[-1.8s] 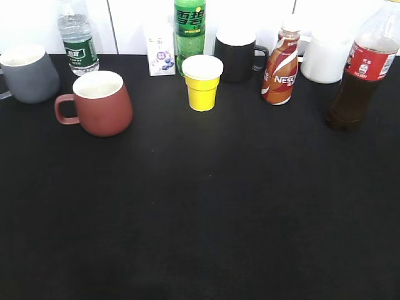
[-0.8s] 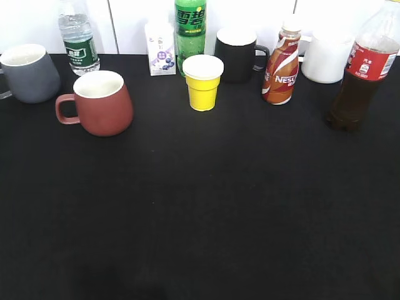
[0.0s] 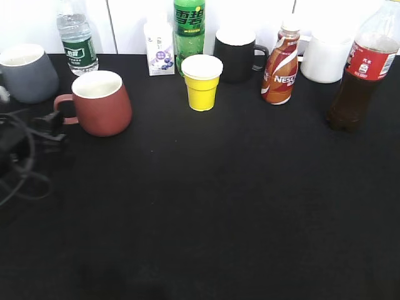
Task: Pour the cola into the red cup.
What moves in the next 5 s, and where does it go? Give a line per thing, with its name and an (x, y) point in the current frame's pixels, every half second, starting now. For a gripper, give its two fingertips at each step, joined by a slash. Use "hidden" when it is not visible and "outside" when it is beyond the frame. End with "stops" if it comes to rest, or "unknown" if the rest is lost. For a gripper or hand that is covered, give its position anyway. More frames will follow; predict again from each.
red mug: (97, 104) (98, 104) (106, 101) (108, 99) (108, 99) (108, 100) (108, 102) (133, 107) (215, 109) (268, 90) (278, 81)
cola bottle with red label: (366, 66) (366, 66) (366, 66) (366, 66) (366, 66) (366, 66) (366, 66) (367, 54) (370, 14) (368, 0) (368, 3)
robot's left gripper: (28, 117)/(55, 117) (56, 100)/(77, 101) (69, 82)/(73, 83) (86, 74)/(90, 76) (86, 77)/(90, 79) (86, 77)/(90, 79) (85, 77)/(89, 79) (84, 78)/(90, 80) (197, 67)/(202, 71) (243, 55)/(249, 59) (249, 44)/(255, 48)
robot's right gripper: outside outside outside outside outside (363, 93)/outside (345, 71)/(383, 69) (339, 59)/(365, 56) outside (327, 6)/outside (334, 2)/outside

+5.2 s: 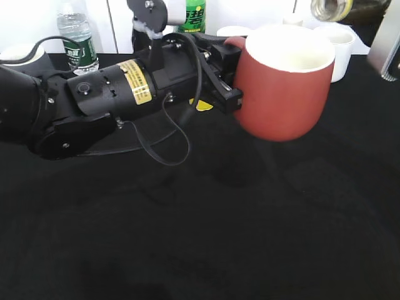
red mug: (280, 82) (283, 100) (277, 91) (271, 83) (265, 75) (174, 81) (124, 85) (129, 86) stops
cola bottle with red label: (369, 5) (370, 7) (369, 6) (367, 5) (366, 3) (359, 11) (355, 16) (355, 16) (356, 14) (353, 48) (342, 62)
robot's left gripper: (249, 44)/(255, 48) (255, 57)/(262, 61) (255, 58)/(261, 63) (256, 56)/(262, 60) (235, 36)/(241, 39) (97, 24)/(102, 25) (101, 71)/(106, 72) (105, 76)/(112, 77) (84, 84)/(98, 86) (67, 57)/(82, 60) (67, 57)/(82, 61)
robot's right gripper: (335, 2)/outside (337, 1)/outside (338, 0)/outside outside outside outside outside outside outside (330, 41)/(358, 37) (324, 70)/(358, 64)

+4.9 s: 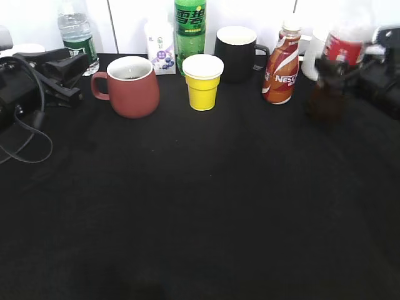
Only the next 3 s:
robot's left gripper: (66, 56)/(82, 60) (57, 99)/(76, 103) outside outside stops
robot's right gripper: (321, 62)/(354, 58) (338, 94)/(374, 90) (380, 67)/outside outside stops

